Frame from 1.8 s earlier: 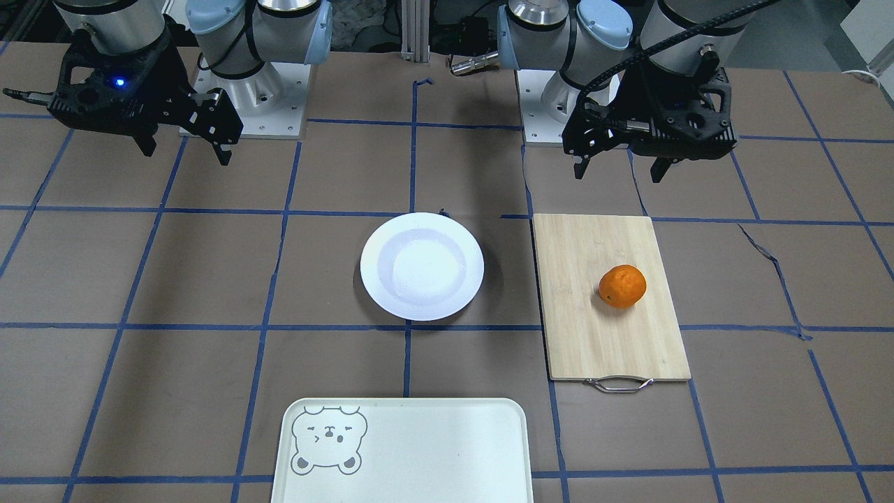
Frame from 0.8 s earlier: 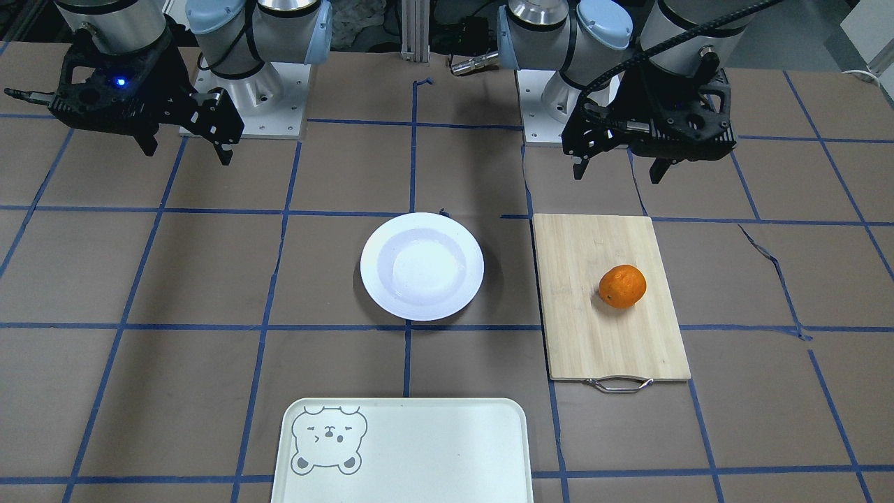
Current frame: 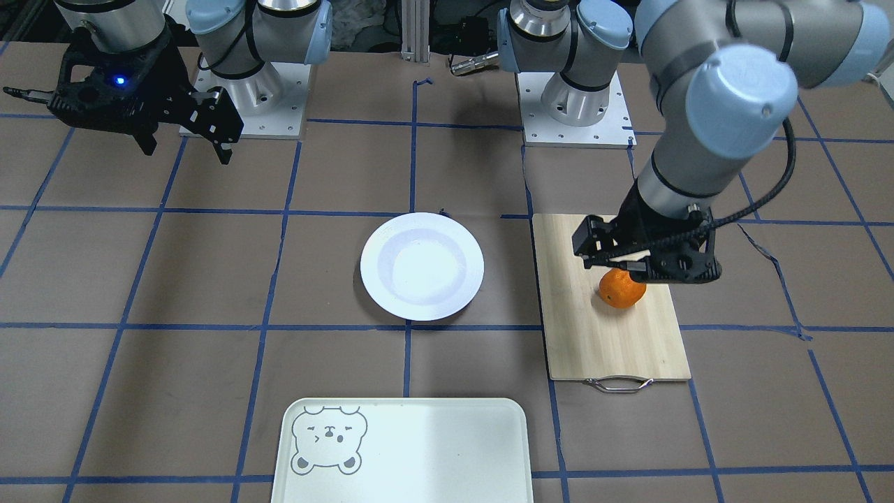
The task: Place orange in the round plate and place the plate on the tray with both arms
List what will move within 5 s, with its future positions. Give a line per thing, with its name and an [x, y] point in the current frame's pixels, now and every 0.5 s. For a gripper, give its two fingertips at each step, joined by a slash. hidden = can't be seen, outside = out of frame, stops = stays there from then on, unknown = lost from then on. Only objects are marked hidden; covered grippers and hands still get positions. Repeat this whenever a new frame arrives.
orange: [622, 286] [622, 286] [615, 289] [610, 288] [565, 277] [496, 261] [446, 250] [420, 246] stops
robot's left gripper: [652, 261]/[590, 262] [662, 295]/[608, 293] [646, 288]/[599, 278] [634, 287]/[595, 275] [618, 288]/[578, 276] [515, 263]/[475, 254] [445, 238]/[406, 231] [437, 244]/[398, 238] [440, 248]/[392, 241] [467, 211]/[411, 205] [559, 170]/[495, 170]
robot's right gripper: [226, 161]/[157, 153] [226, 162]/[156, 154] [225, 162]/[156, 154] [225, 162]/[156, 154] [225, 162]/[156, 154] [225, 162]/[156, 154] [225, 162]/[156, 154] [225, 166]/[157, 158] [227, 176]/[160, 168] [230, 222]/[166, 216] [283, 259]/[228, 262]

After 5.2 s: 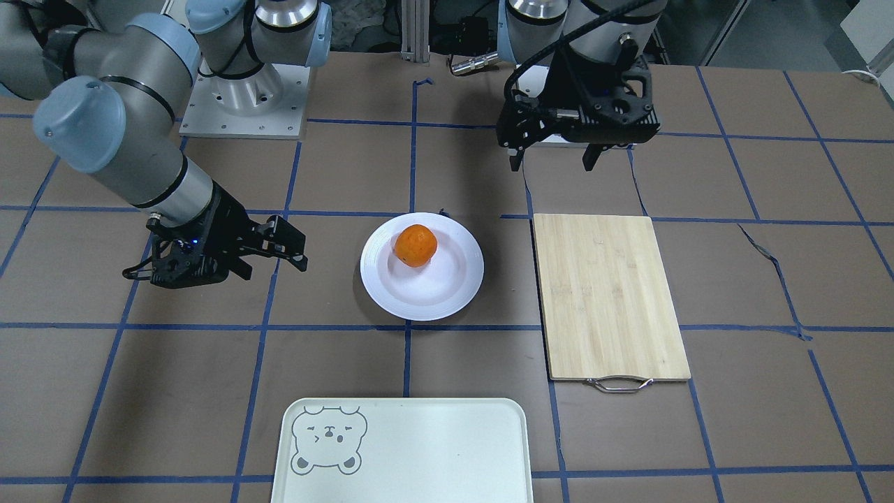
orange: [415, 245] [415, 245] [415, 245] [415, 245] [415, 246] [419, 258] [422, 270] [434, 273] [454, 268] [457, 286] [450, 316]
white round plate: [422, 265] [422, 265] [422, 265] [422, 265] [422, 265] [424, 265] [427, 265] [430, 265] [435, 265] [431, 283] [422, 310]
robot's left gripper: [583, 166]/[517, 167] [608, 162]/[540, 164] stops
robot's right gripper: [303, 266]/[252, 274] [344, 281]/[303, 296] [372, 286]/[337, 306] [393, 283]/[362, 303] [399, 285]/[375, 301] [397, 292]/[384, 300] [398, 294]/[393, 297] [401, 297]/[398, 300] [409, 292]/[406, 295] [409, 290]/[407, 292] [385, 337]/[383, 339]

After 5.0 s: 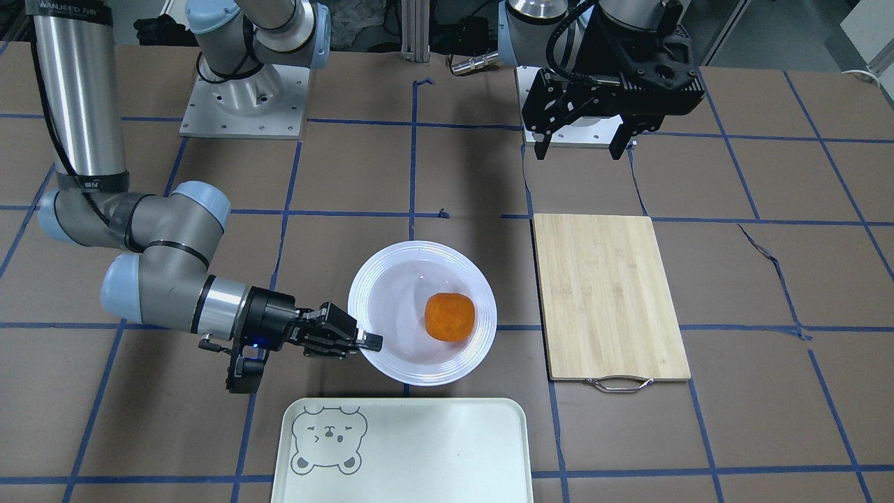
orange: [450, 317] [442, 389] [436, 435] [434, 454] [432, 462] [431, 462] [429, 456] stops
white round plate: [422, 312] [413, 387] [408, 429] [406, 443] [404, 450] stops
robot's right gripper: [384, 341]/[382, 343] [370, 424]/[368, 426] [364, 475]/[363, 477] [364, 494]/[362, 495] [363, 502]/outside outside outside outside [263, 409]/[212, 404] [225, 264]/[161, 256] [238, 216]/[171, 208]

